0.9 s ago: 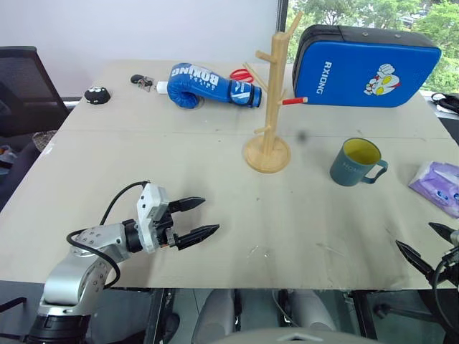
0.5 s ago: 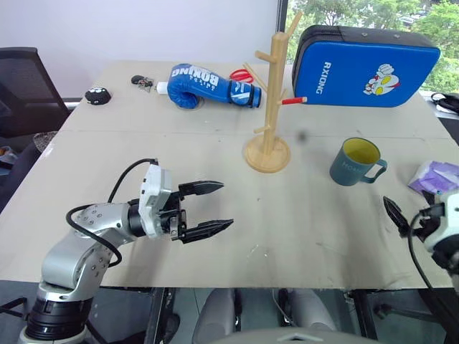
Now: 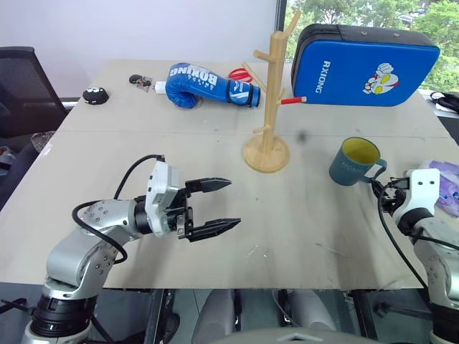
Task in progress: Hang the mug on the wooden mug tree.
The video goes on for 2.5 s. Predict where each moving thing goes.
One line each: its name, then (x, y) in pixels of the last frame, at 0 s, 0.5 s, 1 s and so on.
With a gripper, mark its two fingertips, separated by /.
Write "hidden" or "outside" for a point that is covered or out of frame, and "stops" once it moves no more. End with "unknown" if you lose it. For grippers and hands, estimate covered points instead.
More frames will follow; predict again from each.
teal mug with yellow interior: (356, 162) (356, 162) (324, 149) (308, 131) (286, 120) (278, 134)
left gripper: (232, 182)/(241, 219) (230, 183)/(240, 221) (206, 170)/(218, 204) (185, 168)/(199, 199) (181, 176)/(194, 206) (180, 173)/(195, 202)
right gripper: (372, 179)/(392, 177) (367, 175)/(379, 171) (339, 145)/(346, 139) (322, 117)/(326, 110) (296, 111)/(299, 101) (292, 125)/(298, 105)

